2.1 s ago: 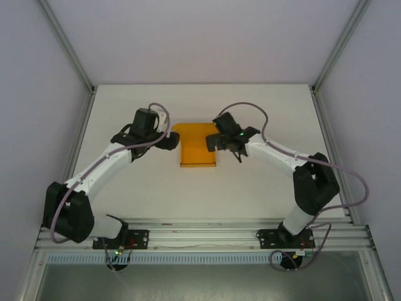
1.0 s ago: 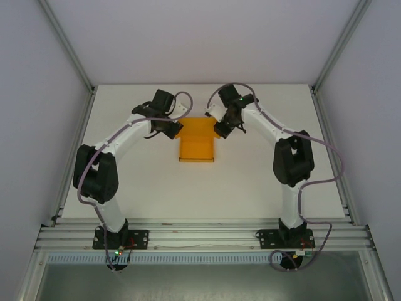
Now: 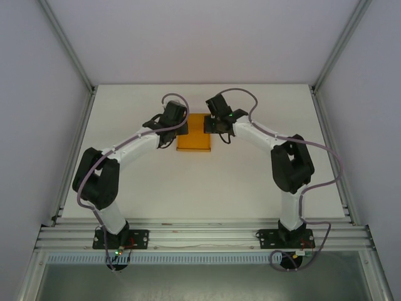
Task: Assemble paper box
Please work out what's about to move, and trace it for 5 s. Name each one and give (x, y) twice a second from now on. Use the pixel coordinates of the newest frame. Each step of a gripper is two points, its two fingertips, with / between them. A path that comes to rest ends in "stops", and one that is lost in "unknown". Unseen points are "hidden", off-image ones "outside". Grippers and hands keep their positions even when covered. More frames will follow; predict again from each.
orange paper box: (194, 132) (196, 139) (196, 143) (195, 144) (193, 145) (196, 146) (199, 147) (196, 150) (198, 151) (203, 151) (209, 150)
robot's left gripper: (180, 122)/(181, 122) (182, 134)/(183, 134) (169, 142)/(189, 143) (151, 124)/(172, 118) (173, 135)/(184, 131) (178, 142)/(186, 139) (181, 143)/(187, 141) (183, 143)/(184, 142) (180, 144)/(181, 143) (178, 137)/(192, 138) (192, 140)/(203, 161)
robot's right gripper: (206, 126)/(207, 126) (208, 132)/(208, 132) (209, 136)/(209, 135) (208, 137)/(208, 137) (207, 140)/(208, 140) (208, 151)/(220, 146) (219, 152)/(240, 146) (213, 140)/(230, 142) (200, 143)/(211, 149) (202, 143)/(208, 146) (214, 141)/(218, 149)

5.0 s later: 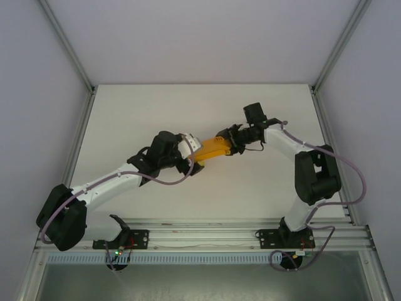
orange paper box: (209, 150) (210, 152) (209, 151) (206, 160) (206, 161) (206, 162) (205, 162) (204, 162) (203, 161) stops
robot's left gripper: (192, 141)/(203, 161) (191, 145)/(199, 164) (194, 147)/(198, 158) (190, 158)/(193, 168) (191, 157)/(193, 167) (191, 159)/(193, 169) (190, 159)/(192, 168) (190, 158)/(192, 168) (190, 152)/(195, 167) (174, 144)/(189, 156) (171, 150)/(181, 156)
robot's right gripper: (214, 141)/(218, 149) (213, 143)/(217, 151) (212, 140)/(220, 155) (239, 117)/(259, 121) (225, 146)/(235, 132) (220, 150)/(223, 144) (220, 148)/(220, 147) (219, 149)/(219, 149) stops

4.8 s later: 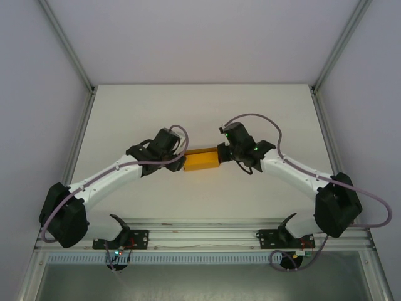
orange paper box: (201, 159) (201, 160) (200, 158) (202, 162) (201, 163) (201, 164) (204, 165) (207, 166) (207, 167) stops
robot's left gripper: (170, 151)/(182, 158) (177, 152)/(181, 154) (179, 151)/(180, 151) (184, 158)/(185, 158) (184, 158)/(185, 158) (185, 161)/(185, 161) (186, 162)/(186, 162) (188, 161)/(188, 161) (189, 162)/(189, 162) (185, 164)/(193, 167) (180, 158)/(196, 162)
robot's right gripper: (218, 150)/(218, 150) (216, 150)/(217, 150) (216, 151)/(217, 151) (218, 150)/(218, 150) (217, 153)/(217, 153) (217, 154)/(217, 153) (218, 155)/(219, 155) (217, 150)/(231, 145) (217, 151)/(227, 149) (217, 156)/(226, 155) (217, 156)/(225, 155)

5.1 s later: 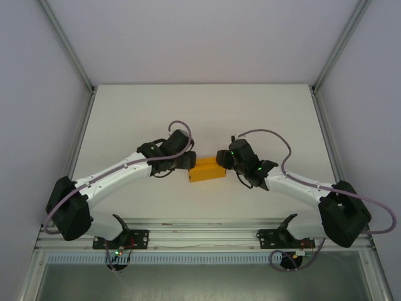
robot's left gripper: (176, 156)/(192, 158) (181, 163)/(190, 163) (186, 164)/(192, 164) (189, 164)/(192, 165) (181, 163)/(194, 165) (169, 147)/(192, 150) (151, 146)/(175, 144) (139, 147)/(163, 144) (135, 149)/(159, 145) (135, 150)/(159, 146) (127, 142)/(151, 136)
robot's right gripper: (217, 156)/(225, 155) (217, 157)/(225, 156) (220, 159)/(222, 158) (220, 156)/(222, 156) (215, 159)/(225, 155) (209, 153)/(228, 142) (212, 177)/(207, 154) (210, 178)/(205, 167) (211, 154)/(210, 145) (211, 173)/(208, 150) (221, 155)/(234, 133)

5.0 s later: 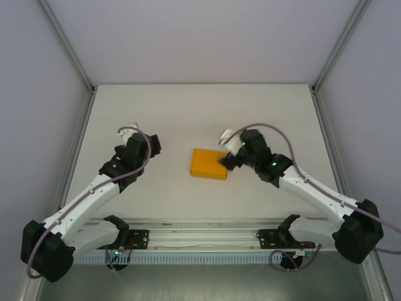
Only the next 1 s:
robot's left gripper: (127, 143)/(151, 137) (102, 151)/(123, 143) (111, 143)/(133, 138)
robot's right gripper: (220, 156)/(232, 134) (269, 146)/(292, 147) (274, 137)/(295, 141)

